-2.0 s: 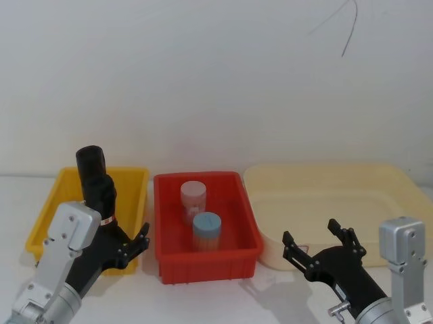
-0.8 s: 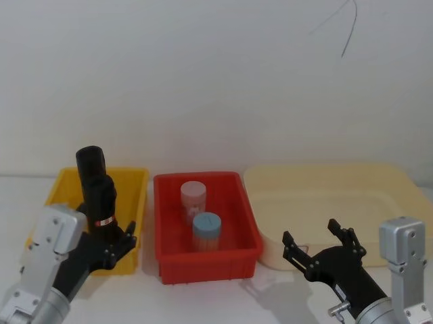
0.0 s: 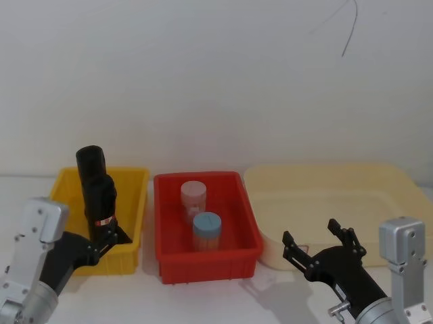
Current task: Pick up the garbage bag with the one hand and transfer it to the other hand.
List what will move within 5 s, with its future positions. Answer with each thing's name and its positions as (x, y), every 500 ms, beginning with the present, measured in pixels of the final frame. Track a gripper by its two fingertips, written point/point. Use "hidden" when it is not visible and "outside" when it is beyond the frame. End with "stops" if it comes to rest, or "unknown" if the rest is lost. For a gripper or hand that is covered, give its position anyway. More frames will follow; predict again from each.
black garbage bag roll: (102, 213) (102, 213) (102, 213) (103, 213) (109, 205) (116, 183) (129, 164) (171, 162) (218, 175) (243, 187) (257, 194)
robot's left gripper: (66, 207)/(113, 222) (70, 201)/(116, 215) (74, 196)/(118, 210) (89, 189)/(123, 200) (99, 182)/(119, 188) (99, 158)/(117, 163) (125, 132)/(142, 139) (172, 130)/(187, 138) (227, 146)/(241, 156) (253, 158)/(267, 168) (260, 162)/(273, 171)
robot's right gripper: (284, 238)/(327, 225) (284, 238)/(327, 225) (284, 238)/(327, 225) (284, 238)/(327, 225) (284, 238)/(327, 225) (284, 238)/(327, 225) (284, 238)/(327, 225) (284, 238)/(327, 225) (284, 238)/(327, 225) (278, 238)/(321, 224) (249, 240)/(290, 218)

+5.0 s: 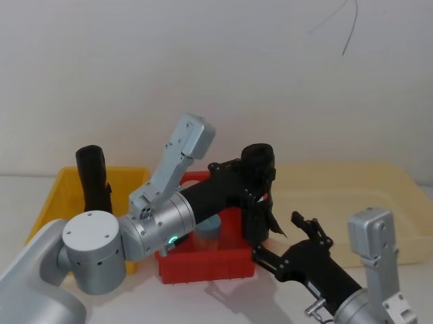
black garbage bag roll: (257, 194) (259, 194) (259, 194) (259, 194) (259, 194) (257, 195) (257, 195) (267, 191) (309, 178) (323, 188) (338, 198)
robot's left gripper: (260, 162)/(273, 171) (263, 163)/(276, 173) (263, 163)/(276, 173) (263, 163)/(277, 173) (264, 163)/(277, 173) (263, 163)/(277, 173) (263, 163)/(278, 174) (256, 157)/(286, 180) (253, 156)/(288, 182) (253, 156)/(288, 182) (241, 151)/(277, 175)
robot's right gripper: (249, 240)/(290, 218) (234, 236)/(274, 213) (239, 225)/(279, 204) (232, 223)/(271, 201) (227, 218)/(265, 198) (234, 211)/(257, 199) (235, 210)/(256, 199) (245, 204)/(266, 194) (287, 190)/(308, 183) (335, 177)/(360, 173) (344, 162)/(383, 155)

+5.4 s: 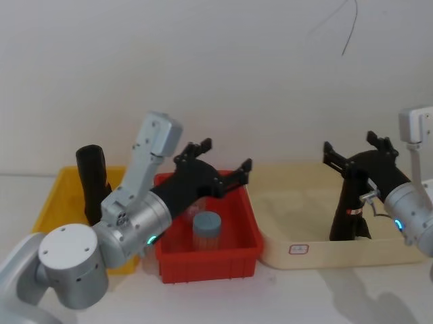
toothpick jar with blue lid: (206, 234) (206, 234) (206, 234) (206, 234) (206, 234) (206, 234) (206, 234) (206, 234) (206, 234) (206, 234) (210, 221)
robot's left gripper: (211, 141)/(250, 163) (159, 131)/(202, 148) (115, 132)/(161, 146) (101, 132)/(148, 146) (97, 133)/(144, 146) stops
robot's right gripper: (324, 148)/(365, 137) (274, 157)/(313, 141) (224, 196)/(261, 176) (214, 224)/(248, 201) (211, 238)/(243, 214) (202, 243)/(232, 218) (201, 237)/(230, 214) (198, 234)/(227, 212) (193, 233)/(222, 211) (192, 231)/(213, 214) (195, 217)/(214, 203)

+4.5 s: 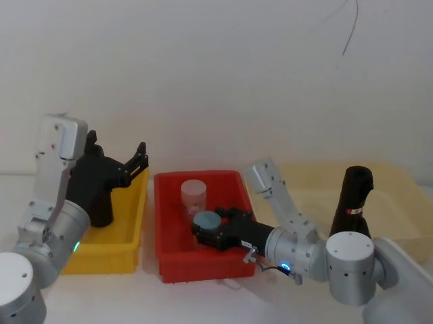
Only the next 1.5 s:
toothpick jar with blue lid: (206, 234) (210, 221) (232, 180) (269, 165)
robot's right gripper: (192, 231)/(213, 214) (195, 217)/(214, 203) (217, 168)/(238, 155) (259, 153)/(282, 142)

